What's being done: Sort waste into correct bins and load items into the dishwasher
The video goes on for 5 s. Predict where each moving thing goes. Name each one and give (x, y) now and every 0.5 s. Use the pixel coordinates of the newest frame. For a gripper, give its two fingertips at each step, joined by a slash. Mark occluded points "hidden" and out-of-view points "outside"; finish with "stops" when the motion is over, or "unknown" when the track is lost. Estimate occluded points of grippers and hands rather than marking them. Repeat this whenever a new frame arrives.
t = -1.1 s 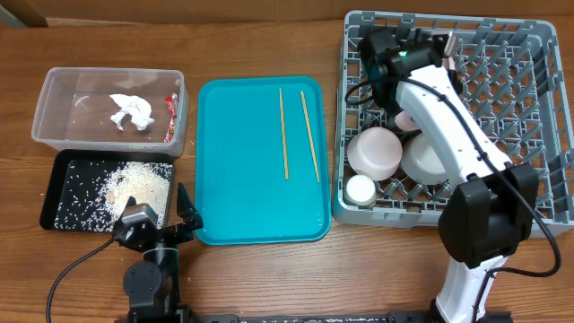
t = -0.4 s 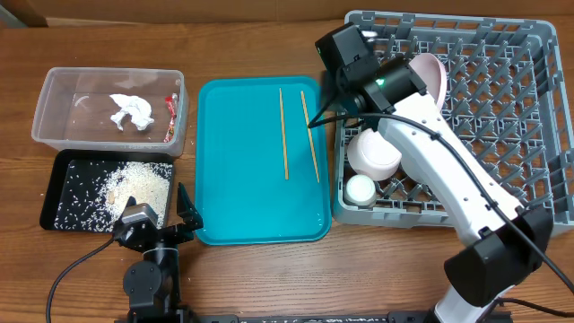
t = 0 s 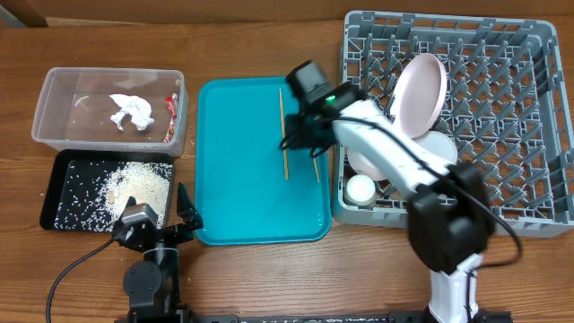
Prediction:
wooden chopstick: (283, 134) (283, 134) (291, 123) (341, 61) (357, 95) hidden hidden hidden hidden hidden hidden
wooden chopstick: (310, 136) (310, 136) (310, 136) (310, 136) (310, 136) (310, 136) (312, 137) (311, 142) (310, 146) (309, 148) (312, 128)
right gripper: (292, 131)/(314, 127) (286, 137)/(301, 134) (288, 132)/(298, 130) (338, 70)/(345, 68) (347, 85)/(357, 83) (307, 103)/(325, 98) (305, 126)/(318, 123) (298, 115)/(311, 111) (292, 107)/(310, 101) (299, 135)/(313, 131) (308, 126)/(315, 124)

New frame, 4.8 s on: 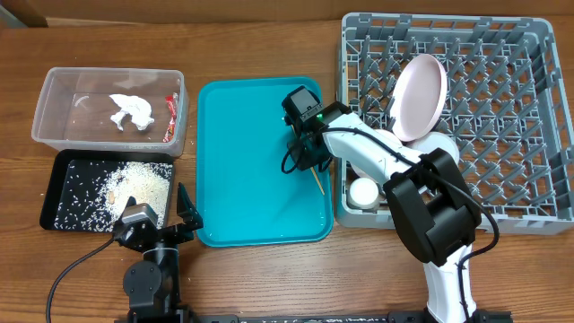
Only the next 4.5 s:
wooden chopstick: (306, 153) (325, 79) (339, 82) (348, 99) stops
right gripper: (300, 149)/(308, 146) (323, 82)/(329, 79) (336, 73)/(344, 70) (344, 76)/(357, 73) (351, 83)/(378, 75) (385, 149)/(438, 127) (402, 170)/(459, 149) (405, 167)/(454, 155) (403, 175)/(451, 166) (401, 183)/(447, 176)

